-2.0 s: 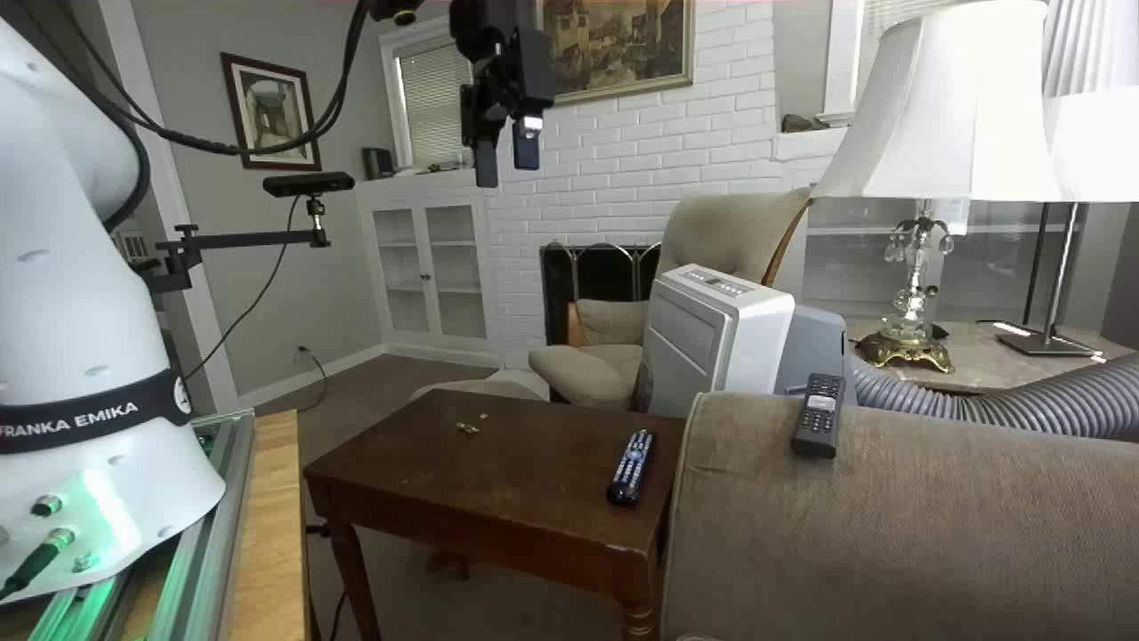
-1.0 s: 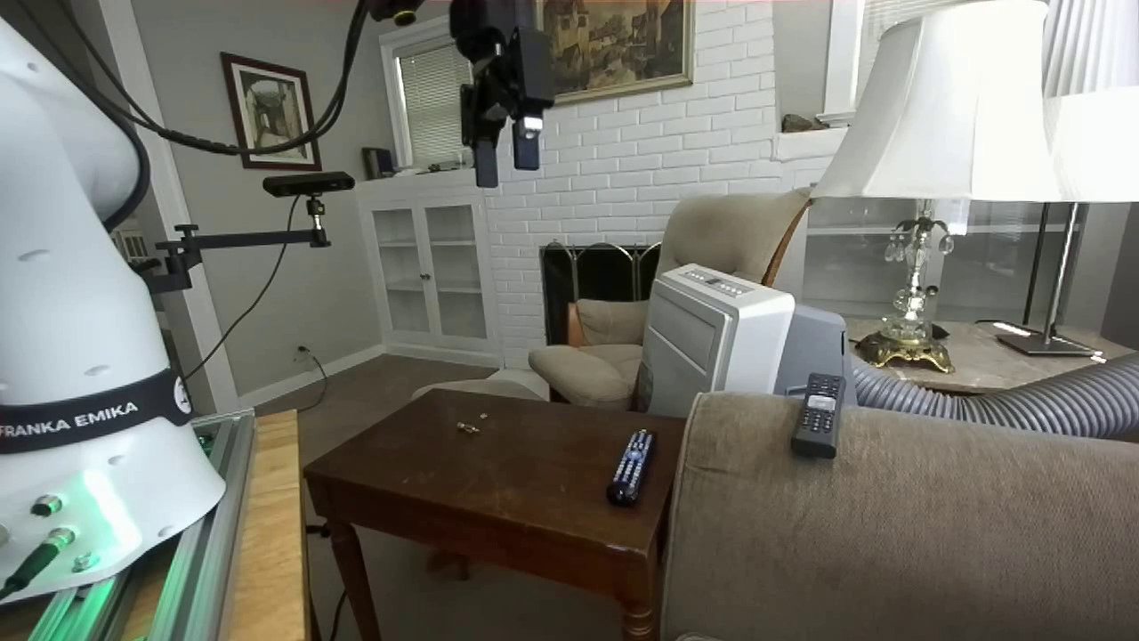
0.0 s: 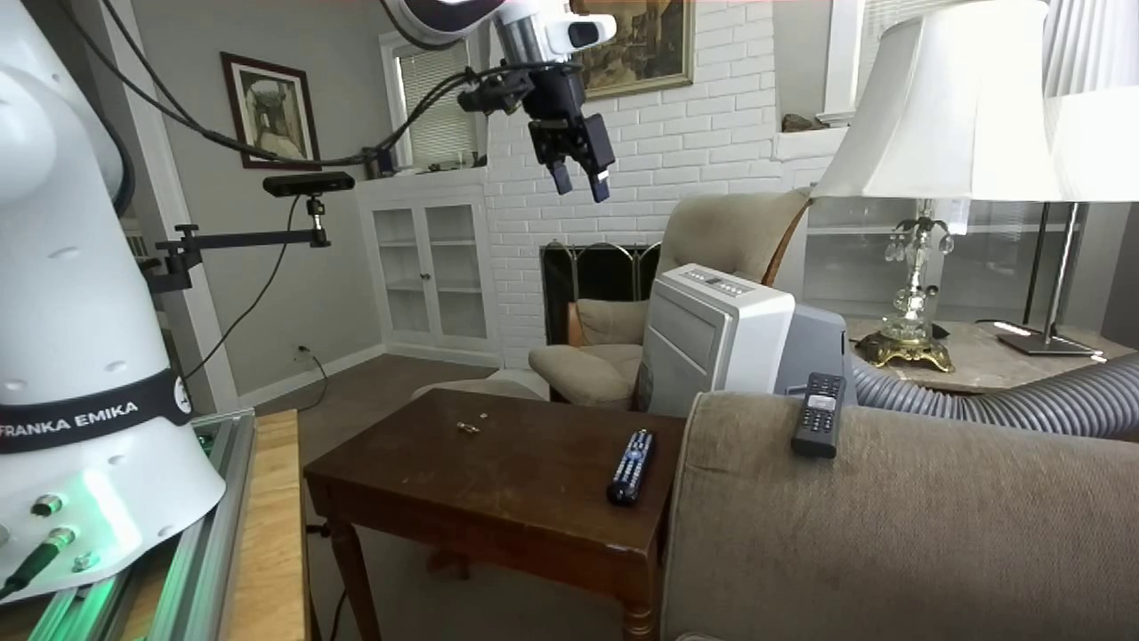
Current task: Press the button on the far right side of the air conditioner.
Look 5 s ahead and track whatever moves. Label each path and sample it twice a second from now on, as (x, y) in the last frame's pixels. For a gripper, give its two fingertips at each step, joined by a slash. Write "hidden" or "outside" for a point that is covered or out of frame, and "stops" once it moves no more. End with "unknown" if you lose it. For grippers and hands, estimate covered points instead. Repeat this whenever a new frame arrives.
gripper: (603, 199)/(569, 193) (640, 200)/(606, 193) (676, 205)/(645, 197) (693, 209)/(664, 200) (711, 228)/(690, 213) (719, 243)/(710, 233) (734, 248)/(733, 247) (739, 268)/(738, 268) (740, 276)/(740, 276) stops

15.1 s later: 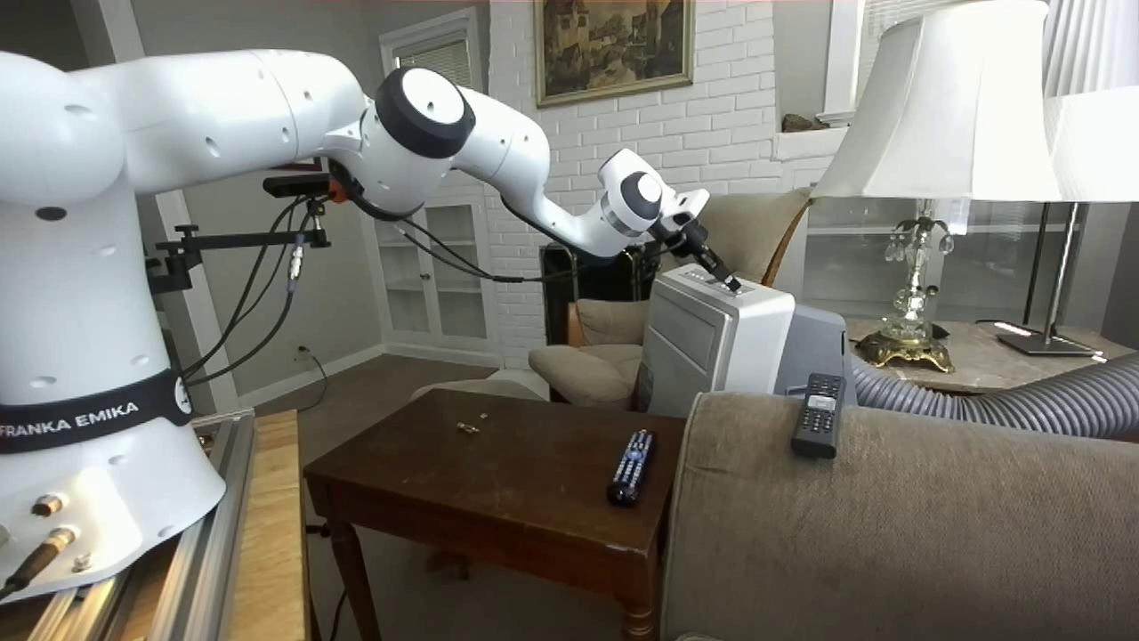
gripper: (735, 285)/(735, 285) (734, 280)/(733, 279) (736, 279)/(735, 279) (739, 284)/(739, 284) (742, 285)/(742, 285) (741, 285)/(741, 285) (741, 285)/(740, 285) (738, 287)/(738, 287) (736, 288)/(736, 288) (732, 278)/(732, 278) (737, 250)/(737, 250)

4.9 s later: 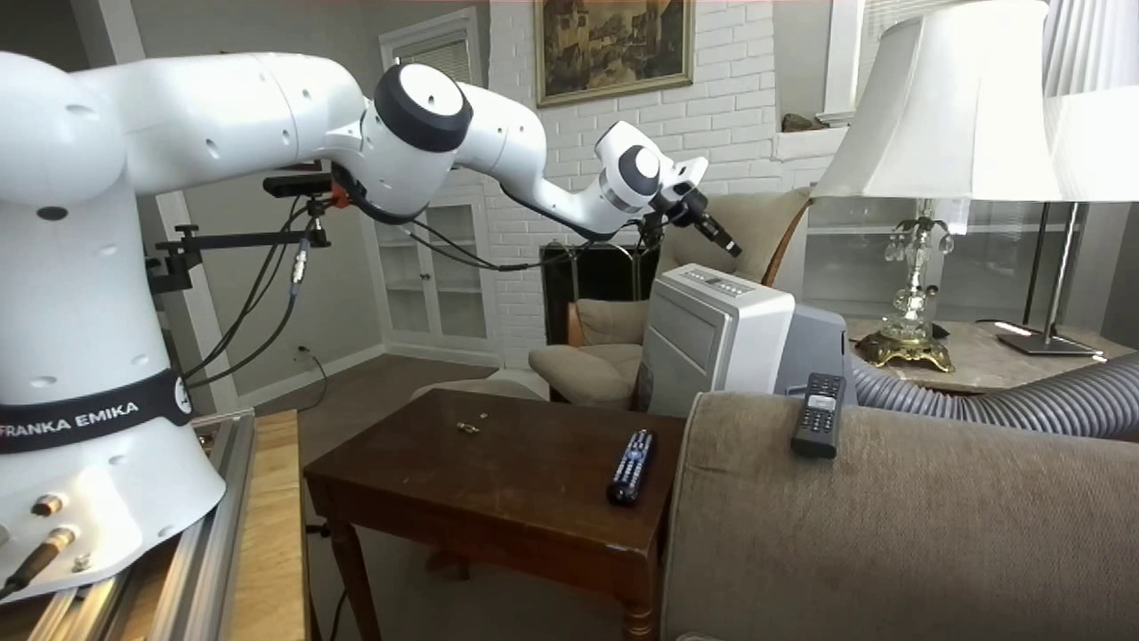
gripper: (736, 251)/(736, 251) (740, 256)/(740, 256) (742, 270)/(742, 270) (737, 279)/(737, 279) (735, 287)/(735, 287) (734, 284)/(734, 284) (738, 280)/(737, 280) (734, 287)/(733, 287) (734, 282)/(734, 282) stops

